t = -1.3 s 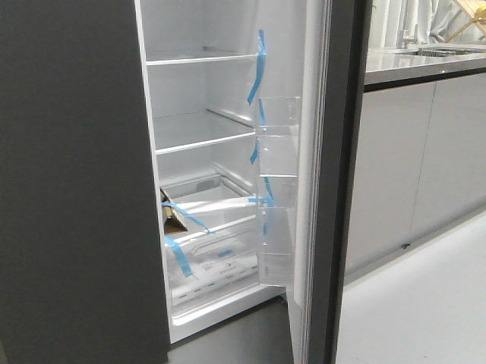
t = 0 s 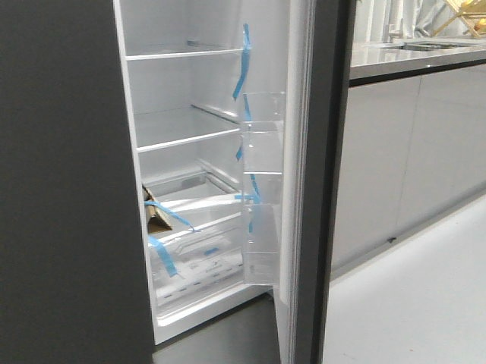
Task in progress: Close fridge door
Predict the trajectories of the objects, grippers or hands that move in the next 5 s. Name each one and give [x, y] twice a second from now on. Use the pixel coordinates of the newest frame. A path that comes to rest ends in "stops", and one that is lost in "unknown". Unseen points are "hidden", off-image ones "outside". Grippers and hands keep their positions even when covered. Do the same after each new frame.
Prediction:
dark grey fridge door: [305, 178] [270, 178] [236, 178] [231, 178] [267, 180] [312, 181] [351, 181] [391, 182] [403, 182] stops

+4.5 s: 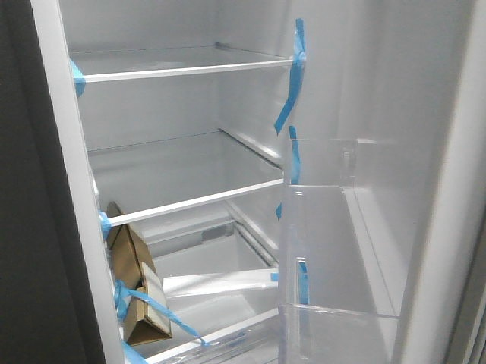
dark grey fridge door: [404, 182] [401, 182] [399, 182] [396, 182] [337, 184] [266, 179] [234, 175] [230, 174] stops

